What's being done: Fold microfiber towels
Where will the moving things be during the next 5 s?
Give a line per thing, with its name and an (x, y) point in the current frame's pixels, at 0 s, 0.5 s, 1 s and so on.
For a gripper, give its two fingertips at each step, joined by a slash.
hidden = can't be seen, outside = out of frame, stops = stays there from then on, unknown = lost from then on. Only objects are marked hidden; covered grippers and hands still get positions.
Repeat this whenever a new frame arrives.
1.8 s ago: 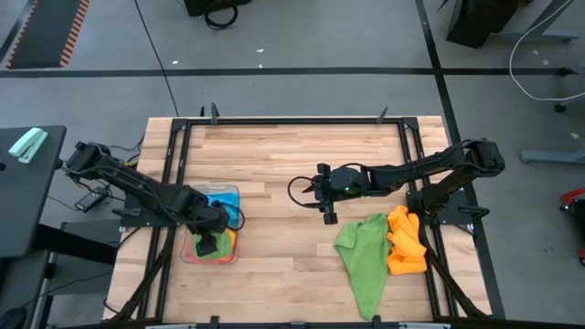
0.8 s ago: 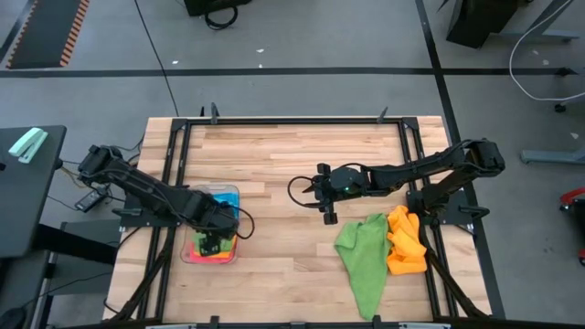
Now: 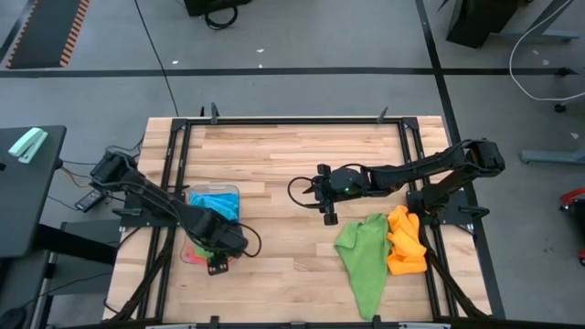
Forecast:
loose green microfiber towel: (365, 259) (365, 259) (365, 259) (365, 259) (365, 259) (365, 259) (365, 259) (365, 259) (358, 251) (327, 177) (318, 181)
robot's left gripper: (217, 243)/(219, 260) (221, 246)/(223, 264) (238, 230)/(239, 248) (268, 212)/(268, 231) (280, 189)/(282, 199) (286, 197)/(286, 203) (287, 190)/(288, 195) (287, 188)/(287, 193) (284, 189)/(284, 194) (275, 190)/(275, 194) (271, 191)/(271, 195)
robot's right gripper: (305, 206)/(303, 194) (305, 206)/(303, 194) (307, 207)/(305, 195) (312, 208)/(311, 196) (318, 207)/(318, 198) (346, 235)/(344, 226) (341, 249)/(338, 238) (343, 246)/(339, 237) (336, 227)/(336, 227) (332, 164)/(332, 163) (324, 208)/(324, 207)

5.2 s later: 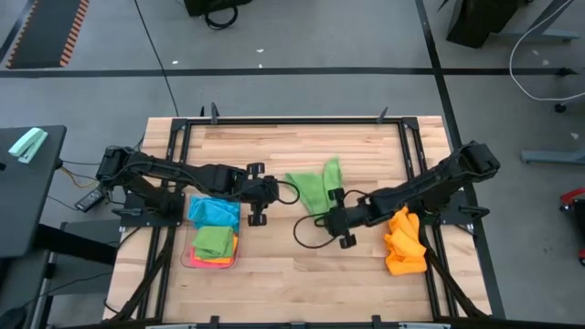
loose green microfiber towel: (318, 192) (316, 194) (316, 194) (316, 194) (316, 194) (316, 193) (317, 199) (320, 210) (331, 230) stops
robot's left gripper: (271, 193)/(271, 198) (274, 192)/(274, 199) (274, 192)/(274, 199) (274, 192)/(274, 198) (274, 194)/(275, 199) (276, 194)/(276, 199) (278, 201)/(278, 209) (287, 202)/(287, 213) (307, 200)/(304, 216) (319, 199)/(314, 214) (322, 186)/(319, 201)
robot's right gripper: (325, 220)/(325, 218) (328, 230)/(328, 226) (330, 227)/(329, 221) (336, 229)/(335, 224) (337, 230)/(336, 223) (340, 227)/(340, 225) (343, 220)/(343, 217) (340, 206)/(340, 203) (346, 207)/(345, 203) (355, 207)/(354, 204) (353, 202)/(352, 199)

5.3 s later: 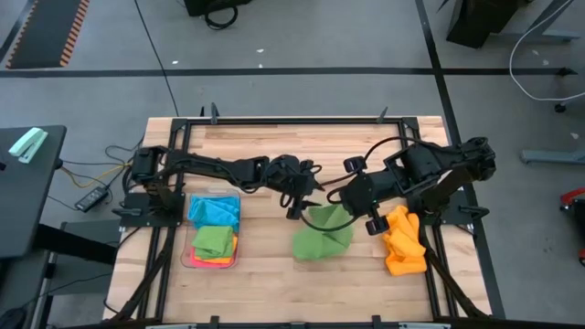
loose green microfiber towel: (325, 231) (328, 229) (327, 230) (325, 229) (320, 220) (303, 177) (298, 194) (293, 211) (289, 225) stops
robot's left gripper: (325, 191)/(322, 205) (325, 207)/(321, 218) (316, 210)/(313, 217) (314, 216)/(314, 217) (291, 195)/(291, 196) (272, 162)/(272, 164) (267, 171)/(267, 174) (264, 219)/(263, 220) (274, 202)/(273, 204) stops
robot's right gripper: (347, 205)/(346, 202) (343, 206)/(341, 202) (343, 206)/(341, 203) (343, 206)/(341, 203) (345, 197)/(345, 194) (347, 146)/(347, 143) (349, 159)/(349, 155) (364, 214)/(363, 211) (333, 210)/(331, 205) (322, 224)/(318, 217) (323, 217)/(320, 212)

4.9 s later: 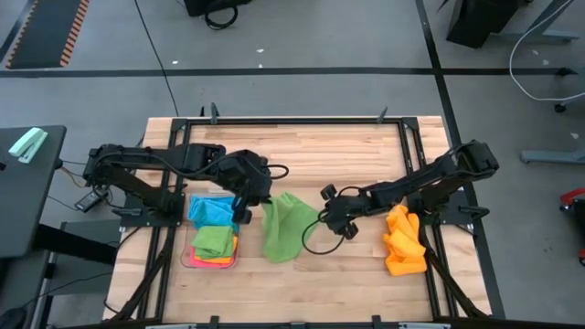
loose green microfiber towel: (289, 225) (289, 225) (289, 225) (290, 224) (297, 216) (308, 201) (310, 210) (310, 218) (306, 219) (303, 220) (300, 221)
robot's left gripper: (273, 201)/(272, 203) (274, 200)/(274, 201) (274, 200)/(274, 201) (274, 198)/(274, 200) (273, 185)/(273, 194) (286, 184)/(285, 198) (304, 197)/(303, 209) (298, 212)/(297, 223) (287, 240)/(285, 248) (292, 230)/(291, 240) (294, 228)/(294, 239)
robot's right gripper: (324, 219)/(320, 213) (322, 219)/(319, 213) (319, 218)/(316, 213) (319, 211)/(319, 210) (332, 196)/(332, 195) (333, 160)/(333, 160) (334, 200)/(333, 200) (316, 209)/(316, 209) (320, 189)/(320, 189) (306, 201)/(307, 201) (303, 196)/(303, 196)

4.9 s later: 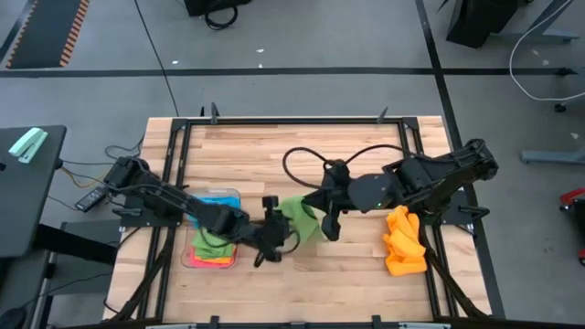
loose green microfiber towel: (300, 220) (300, 210) (296, 197) (293, 209) (293, 212) (293, 219) (294, 230) stops
robot's left gripper: (294, 222)/(294, 233) (292, 232)/(293, 243) (295, 212)/(303, 231) (297, 207)/(305, 222) (294, 201)/(302, 215) (295, 207)/(298, 212) (284, 250)/(284, 250) (288, 232)/(288, 233) (286, 206)/(289, 215) (281, 250)/(282, 262) (278, 228)/(280, 234)
robot's right gripper: (303, 199)/(303, 199) (306, 169)/(306, 168) (305, 166)/(305, 166) (311, 189)/(311, 189) (301, 194)/(301, 194) (299, 197)/(299, 196) (329, 225)/(329, 225) (338, 228)/(338, 228) (339, 213)/(339, 212) stops

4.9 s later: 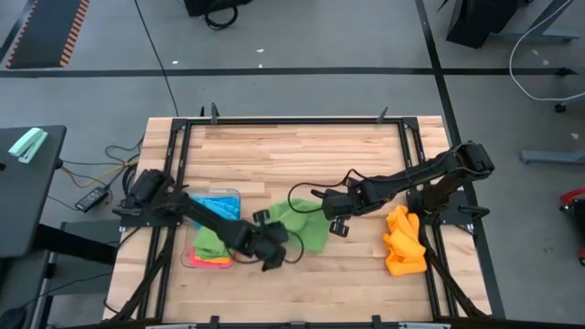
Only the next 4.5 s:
robot's left gripper: (279, 235)/(281, 242) (277, 217)/(278, 221) (274, 202)/(277, 210) (282, 222)/(284, 230) (280, 220)/(281, 227) (290, 221)/(292, 229) (289, 198)/(293, 209) (282, 194)/(286, 202) (280, 196)/(281, 202) (277, 205)/(278, 211)
robot's right gripper: (335, 209)/(335, 209) (336, 217)/(336, 217) (336, 218)/(336, 218) (337, 218)/(337, 217) (336, 217)/(337, 217) (336, 218)/(336, 218) (336, 223)/(336, 222) (341, 228)/(341, 228) (345, 236)/(345, 236) (345, 236)/(345, 236)

